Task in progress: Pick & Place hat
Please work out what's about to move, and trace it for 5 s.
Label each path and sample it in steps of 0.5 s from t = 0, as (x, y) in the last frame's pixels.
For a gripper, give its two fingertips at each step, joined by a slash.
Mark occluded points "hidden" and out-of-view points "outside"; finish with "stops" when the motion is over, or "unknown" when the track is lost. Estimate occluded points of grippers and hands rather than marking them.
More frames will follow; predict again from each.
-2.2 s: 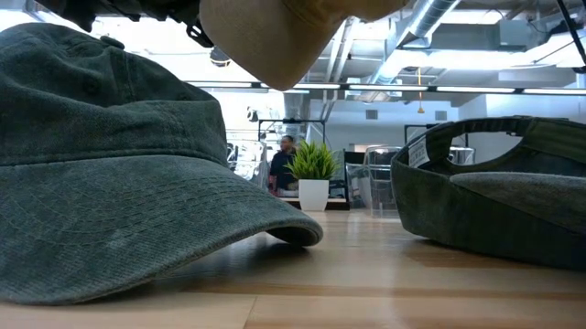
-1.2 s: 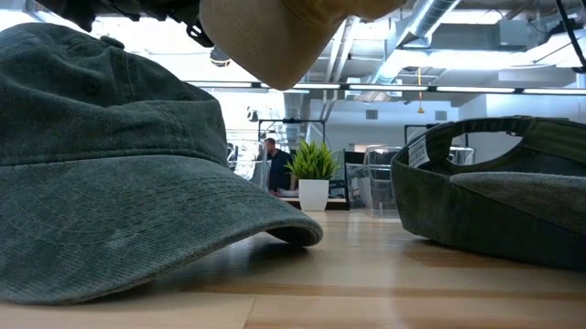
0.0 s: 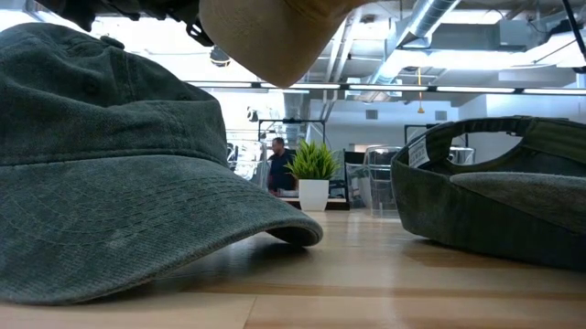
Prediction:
tan baseball cap: (293, 16) (294, 17) (295, 18) (296, 18) (297, 19) (299, 19) (299, 19) (299, 20) (303, 21) stops
robot's left gripper: outside outside outside outside outside outside outside outside outside outside (243, 5)/(242, 4)
robot's right gripper: outside outside outside outside (331, 7)/(331, 7) (330, 16)/(330, 16) (330, 29)/(330, 29) outside outside outside outside

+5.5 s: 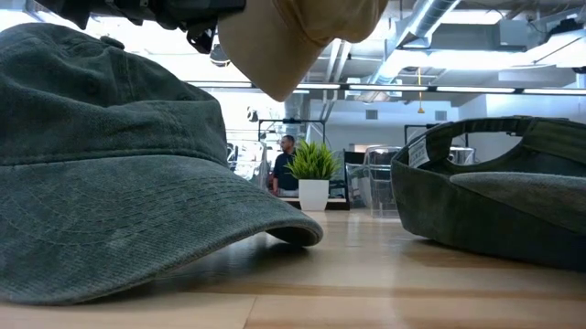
tan baseball cap: (305, 23) (307, 24) (303, 23) (301, 24) (302, 27) (303, 30) (293, 34) (303, 34) (305, 29) (293, 13) (290, 8)
robot's left gripper: (244, 7)/(243, 6) (244, 6)/(243, 5) (244, 7)/(243, 6) (244, 8)/(243, 7) (244, 8)/(243, 6) (240, 22)/(239, 21) (240, 29)/(239, 28) (241, 31)/(240, 30) (240, 23)/(239, 22) outside outside
robot's right gripper: outside (336, 42)/(336, 42) outside outside outside (304, 9)/(304, 9) outside outside outside outside outside

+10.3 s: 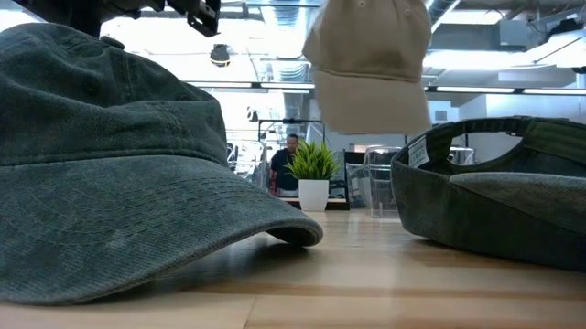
tan baseball cap: (368, 60) (379, 65) (388, 90) (392, 121) (390, 146) (388, 156) (388, 159) stops
robot's right gripper: outside (382, 12)/(381, 12) (385, 45)/(384, 45) (389, 73)/(388, 74) (390, 101)/(389, 101) (392, 113)/(391, 113) (391, 114)/(390, 114) (393, 114)/(391, 115) (391, 112)/(388, 114) (387, 111)/(384, 110) (382, 69)/(379, 73)

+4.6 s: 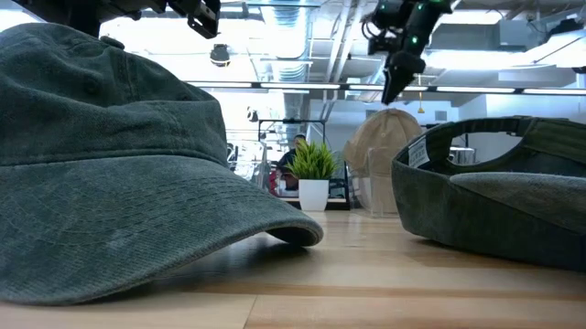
robot's right gripper: (385, 103)/(383, 102) (385, 65)/(381, 68) outside (416, 20)/(409, 26) (393, 24)/(387, 32) (407, 26)/(391, 37) (405, 28)/(390, 39) (407, 33)/(391, 43) (410, 44)/(394, 53) (413, 51)/(396, 60) (413, 51)/(396, 60)

